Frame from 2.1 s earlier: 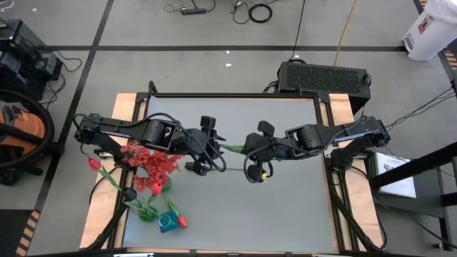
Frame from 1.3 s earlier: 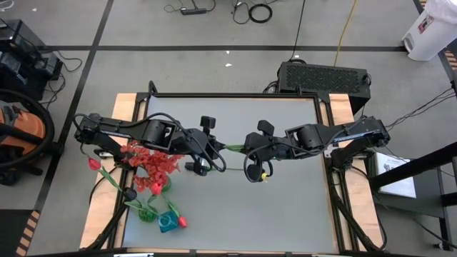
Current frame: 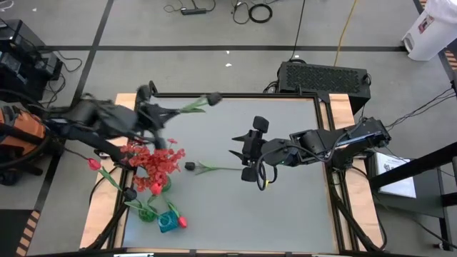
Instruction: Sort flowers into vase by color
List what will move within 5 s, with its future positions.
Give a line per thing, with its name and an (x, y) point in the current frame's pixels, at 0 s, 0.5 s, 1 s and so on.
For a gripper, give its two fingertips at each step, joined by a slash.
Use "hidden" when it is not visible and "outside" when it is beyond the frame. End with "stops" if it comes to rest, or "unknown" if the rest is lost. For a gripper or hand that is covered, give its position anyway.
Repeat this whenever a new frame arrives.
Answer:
black tulip: (191, 108) (163, 111) (141, 126) (121, 150) (116, 151) (124, 154) (134, 156) (137, 153) (179, 140) (210, 137) (214, 139)
robot's left gripper: (180, 111)/(180, 112) (153, 114)/(153, 115) (141, 128)/(141, 129) (130, 146)/(130, 147) (129, 148)/(128, 149) (136, 158)/(135, 159) (149, 160)/(148, 161) (148, 149)/(148, 150) (178, 141)/(178, 142) (200, 136)/(200, 137) (204, 139)/(204, 139)
robot's right gripper: (230, 150)/(232, 140) (223, 152)/(226, 142) (224, 156)/(226, 147) (220, 155)/(223, 146) (217, 158)/(219, 148) (219, 159)/(221, 149) (211, 168)/(211, 157) (204, 166)/(204, 155) (203, 166)/(203, 155) (203, 154)/(204, 143) (204, 150)/(206, 138)

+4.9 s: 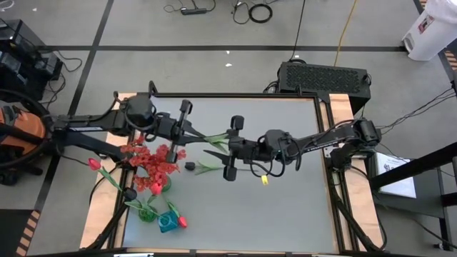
black tulip: (216, 139) (208, 140) (214, 144) (213, 142) (211, 145) (210, 148) (212, 151) (213, 152) (213, 153) stops
robot's left gripper: (207, 139)/(207, 140) (200, 139)/(200, 139) (206, 144)/(205, 145) (207, 142)/(205, 147) (202, 138)/(199, 150) (209, 143)/(206, 153) (211, 145)/(208, 156) (211, 153)/(208, 163) (210, 156)/(210, 158) (210, 155)/(210, 156) (206, 149)/(206, 150)
robot's right gripper: (204, 150)/(205, 138) (207, 151)/(209, 139) (207, 150)/(208, 138) (207, 141)/(207, 140) (205, 145)/(205, 145) (205, 147)/(205, 147) (207, 151)/(207, 151) (207, 151)/(207, 151) (207, 151)/(207, 151) (206, 153)/(206, 149) (206, 164)/(207, 152)

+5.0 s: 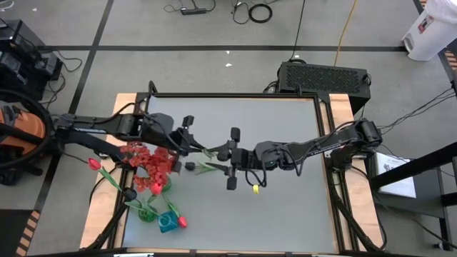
black tulip: (209, 153) (186, 148) (153, 161) (145, 184) (152, 206) (159, 223) (166, 228) (171, 229) (175, 225) (172, 220) (156, 213)
robot's left gripper: (206, 149)/(206, 150) (193, 148)/(193, 148) (165, 167)/(164, 168) (155, 194)/(154, 194) (158, 211)/(158, 212) (161, 228)/(160, 229) (167, 231)/(167, 232) (170, 233)/(169, 234) (170, 233)/(169, 234) (180, 222)/(179, 223) (160, 218)/(160, 219)

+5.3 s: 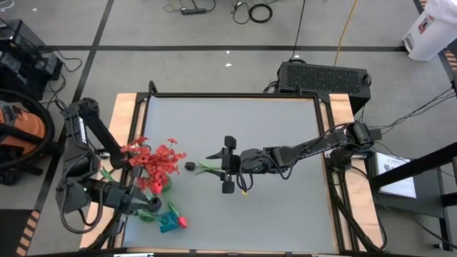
black tulip: (147, 208) (149, 213) (154, 220) (157, 221) (162, 218) (167, 215) (169, 222) stops
robot's left gripper: (159, 207)/(158, 208) (155, 215)/(154, 216) (161, 223)/(161, 224) (162, 225)/(161, 226) (166, 223)/(165, 225) (171, 218)/(170, 221) (172, 214)/(169, 226) (167, 217)/(163, 230) (161, 189)/(159, 202) (149, 150)/(148, 161) (148, 136)/(148, 147)
robot's right gripper: (205, 169)/(206, 158) (205, 169)/(206, 159) (205, 169)/(206, 159) (205, 169)/(206, 158) (205, 169)/(206, 158) (206, 170)/(207, 159) (207, 170)/(207, 159) (207, 170)/(208, 159) (214, 173)/(214, 162) stops

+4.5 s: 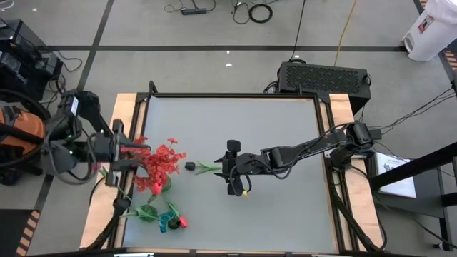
black tulip: (211, 168) (211, 168) (211, 168) (211, 168) (211, 168) (211, 168) (211, 168) (211, 169) (210, 157) (209, 138) (204, 134)
robot's left gripper: (149, 150)/(148, 161) (148, 136)/(148, 147) (151, 142)/(152, 153) (154, 147)/(156, 158) stops
robot's right gripper: (214, 173)/(215, 162) (214, 174)/(214, 165) (214, 171)/(215, 162) (215, 173)/(215, 164) (216, 174)/(217, 166) (217, 169)/(218, 161) (217, 172)/(218, 166) (218, 170)/(218, 169) (217, 164)/(217, 164) (219, 135)/(219, 135) (212, 137)/(212, 137)

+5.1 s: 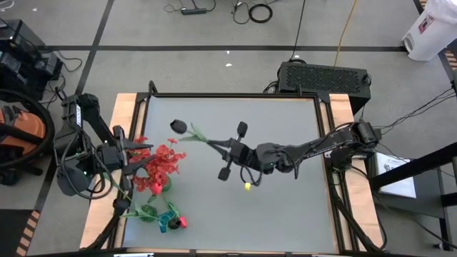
black tulip: (201, 138) (197, 158) (198, 168) (199, 172) (199, 173) (193, 176) (157, 186) (140, 196) (127, 205) (134, 211) (141, 217)
robot's left gripper: (153, 146)/(155, 157) (160, 154)/(163, 166) (189, 164)/(189, 176) (201, 167)/(201, 179) (201, 170)/(201, 176) (197, 176)/(197, 177) (166, 187)/(165, 187) (139, 193)/(139, 193) (136, 210)/(135, 211) (145, 222)/(144, 223) (147, 224)/(146, 225)
robot's right gripper: (209, 141)/(209, 141) (199, 158)/(199, 158) (200, 166)/(200, 166) (201, 171)/(201, 171) (200, 172)/(200, 171) (200, 177)/(200, 173) (202, 187)/(201, 181) (203, 189)/(202, 183) (203, 189)/(202, 183) (207, 192)/(206, 186) (210, 198)/(208, 192)

